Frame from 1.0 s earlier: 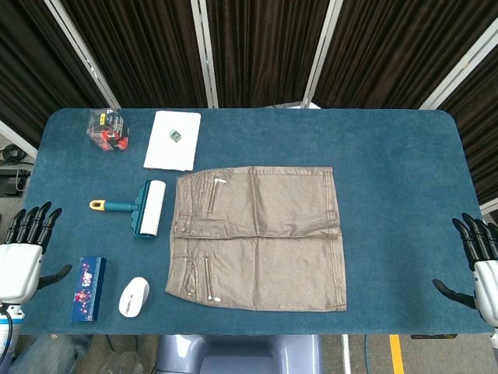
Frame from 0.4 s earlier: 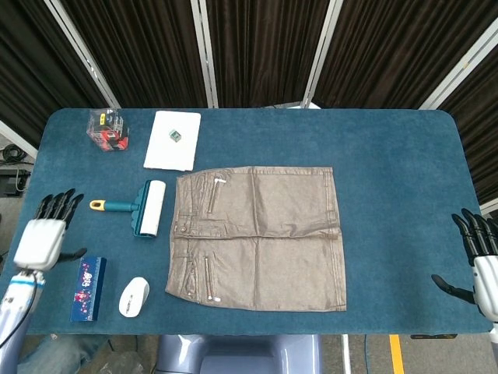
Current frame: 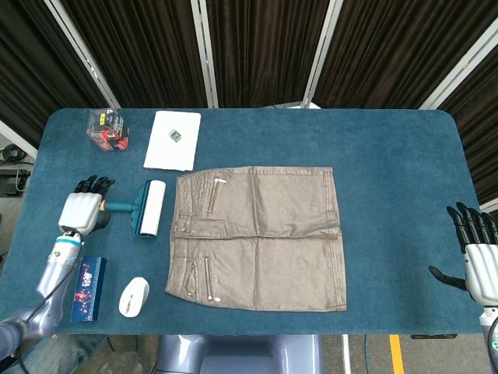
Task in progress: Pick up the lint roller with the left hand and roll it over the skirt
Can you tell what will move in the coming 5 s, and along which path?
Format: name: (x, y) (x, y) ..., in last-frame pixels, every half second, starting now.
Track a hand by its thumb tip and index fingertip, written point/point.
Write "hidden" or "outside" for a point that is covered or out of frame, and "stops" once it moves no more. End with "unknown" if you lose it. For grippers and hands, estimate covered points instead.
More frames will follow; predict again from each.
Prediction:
teal lint roller: (140, 208) (140, 208) (140, 208) (140, 208) (144, 206) (170, 208) (183, 214) (218, 228) (254, 243) (246, 237) (189, 212)
left robot hand: (109, 214)/(114, 181) (123, 213)/(129, 189) (125, 211)/(132, 192) (127, 210)/(132, 198) (131, 209)/(135, 196) (156, 209)/(163, 195) (171, 213)/(180, 199) (210, 226)/(218, 213) (250, 242)/(257, 231) (242, 236)/(249, 225) (182, 213)/(189, 201)
right robot hand: (430, 267)/(447, 207) (435, 266)/(455, 206) (438, 267)/(460, 207) (437, 266)/(458, 207) (437, 266)/(459, 207) (446, 265)/(472, 205) (452, 263)/(482, 204) (461, 263)/(495, 203) (468, 263)/(496, 204) (468, 263)/(496, 204) (462, 265)/(496, 205)

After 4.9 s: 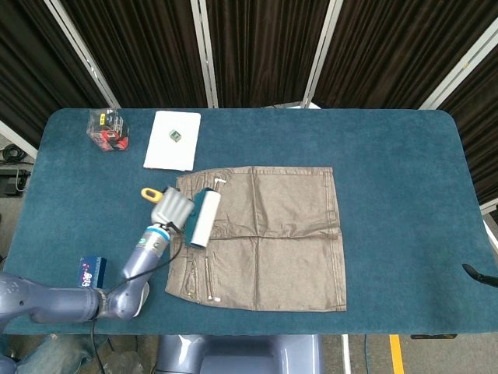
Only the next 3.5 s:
teal lint roller: (191, 213) (178, 208) (216, 222) (242, 232) (221, 225) (173, 213) (140, 211) (139, 217)
left robot hand: (185, 215)/(191, 203) (171, 207)/(177, 195) (190, 202)/(213, 210) (211, 211)/(240, 221) (190, 202)/(218, 211) (142, 187)/(167, 197) (109, 190)/(129, 192) (111, 213)/(124, 178)
right robot hand: (463, 265)/(496, 205) (458, 266)/(490, 206) (462, 264)/(496, 205) (464, 265)/(496, 205) (462, 265)/(496, 205) (457, 267)/(490, 207) (449, 270)/(478, 209) (445, 271)/(474, 210)

